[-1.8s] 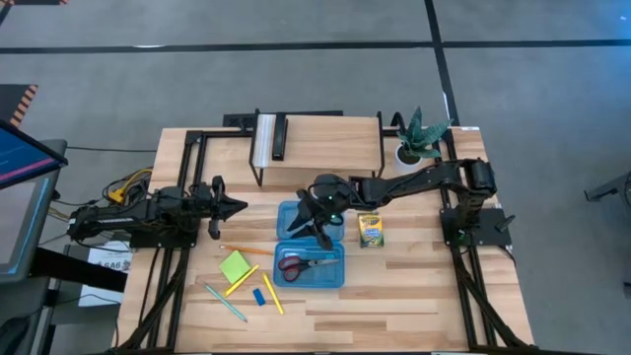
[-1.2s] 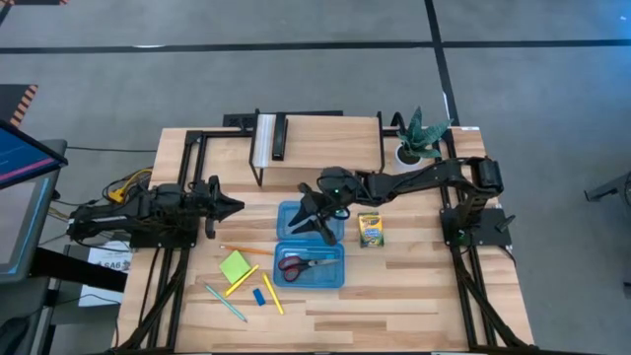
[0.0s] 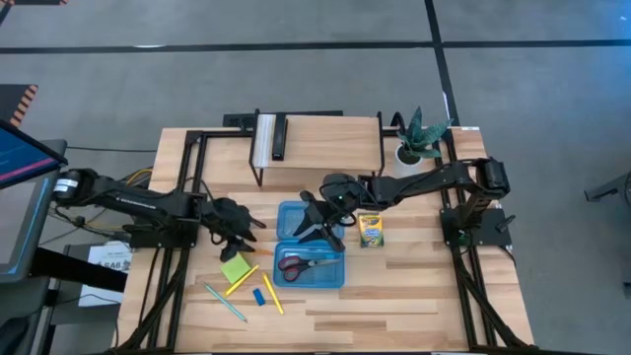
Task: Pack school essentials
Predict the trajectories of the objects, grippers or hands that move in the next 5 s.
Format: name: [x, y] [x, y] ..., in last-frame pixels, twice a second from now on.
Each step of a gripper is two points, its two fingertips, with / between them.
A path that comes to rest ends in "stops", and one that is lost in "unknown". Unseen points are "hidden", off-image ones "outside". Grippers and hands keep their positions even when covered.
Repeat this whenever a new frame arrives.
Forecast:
green sticky note pad: [235, 267] [235, 267] [235, 267] [236, 267] [235, 271] [237, 270] [252, 263] [277, 262] [292, 265] [291, 272] [291, 272]
robot's left gripper: [256, 242]/[255, 251] [249, 259]/[246, 268] [245, 258]/[241, 268] [244, 256]/[240, 265] [241, 262]/[241, 264] [241, 261]/[241, 261] [257, 250]/[257, 250] [288, 255]/[288, 255] [295, 256]/[294, 258] [287, 237]/[285, 247] [269, 234]/[268, 240]
robot's right gripper: [298, 243]/[294, 236] [299, 243]/[295, 236] [299, 244]/[295, 236] [299, 244]/[295, 236] [299, 244]/[295, 236] [299, 244]/[295, 236] [305, 240]/[301, 232] [324, 227]/[321, 218] stops

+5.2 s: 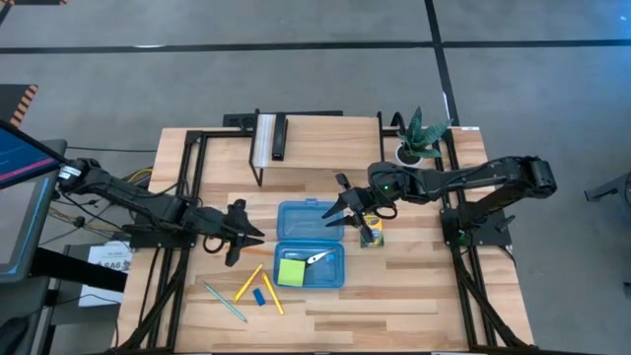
robot's left gripper: [264, 236]/[264, 241] [250, 246]/[251, 250] [241, 253]/[242, 257] [239, 256]/[239, 261] [240, 255]/[240, 260] [243, 253]/[243, 258] [247, 255]/[248, 260] stops

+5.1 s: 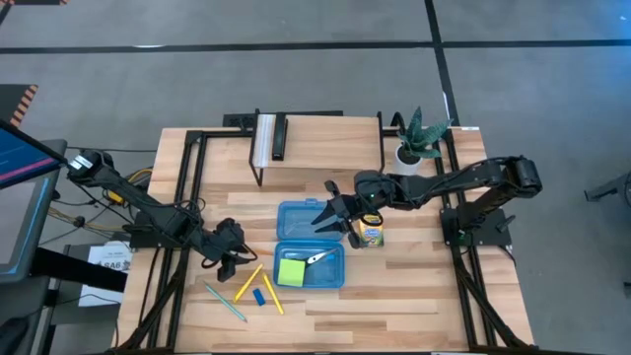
robot's left gripper: [248, 253]/[249, 262] [249, 252]/[250, 261] [251, 252]/[251, 261] [253, 254]/[254, 263] [253, 257]/[253, 267] [254, 267]/[255, 277] [251, 271]/[253, 281] [262, 269]/[261, 280] [267, 270]/[264, 281] [271, 276]/[266, 286] [270, 276]/[266, 285]

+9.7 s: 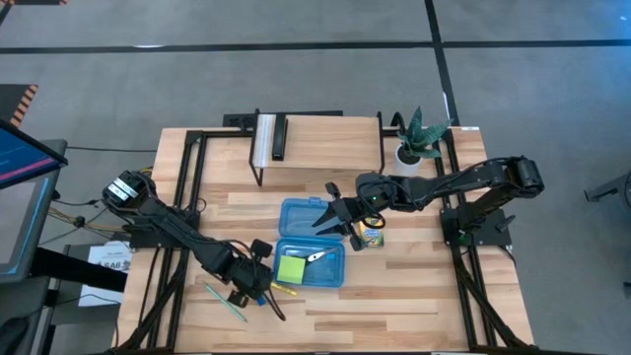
yellow marker: [275, 286] [275, 284] [271, 289] [267, 293] [265, 299] [265, 301] [264, 298] [277, 288] [290, 278] [301, 267] [309, 256]
robot's left gripper: [265, 276]/[265, 276] [268, 273]/[268, 273] [274, 269]/[274, 269] [265, 277]/[265, 278] [267, 278]/[261, 286] [265, 281]/[260, 287] [265, 282]/[260, 288] [262, 286]/[261, 286] [269, 281]/[269, 282] [287, 258]/[287, 258] [292, 247]/[291, 251]

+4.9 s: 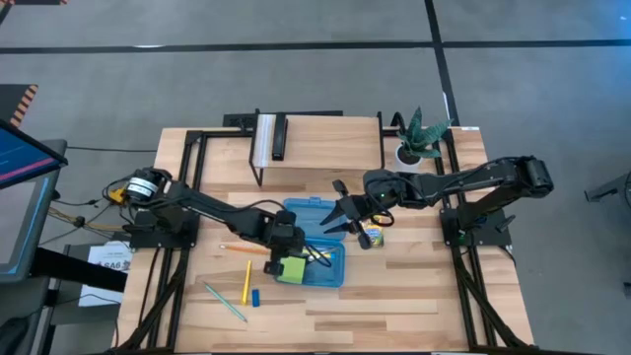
yellow pen: [247, 283] hidden hidden hidden hidden [248, 281] [248, 276] [259, 259] [290, 249] [311, 253] [309, 252]
robot's left gripper: [291, 248]/[291, 249] [277, 244]/[275, 254] [254, 264]/[254, 272] [247, 287]/[251, 294] [240, 291]/[245, 295] [241, 291]/[245, 296] [242, 290]/[243, 291] [242, 266]/[242, 267] [286, 245]/[286, 245] [297, 248]/[297, 249] [292, 239]/[289, 250]
robot's right gripper: [324, 233]/[321, 225] [324, 234]/[321, 225] [324, 234]/[321, 225] [324, 234]/[321, 225] [324, 236]/[321, 227] [324, 236]/[321, 227] [324, 236]/[321, 227] [326, 223]/[324, 214] [335, 223]/[333, 214] stops

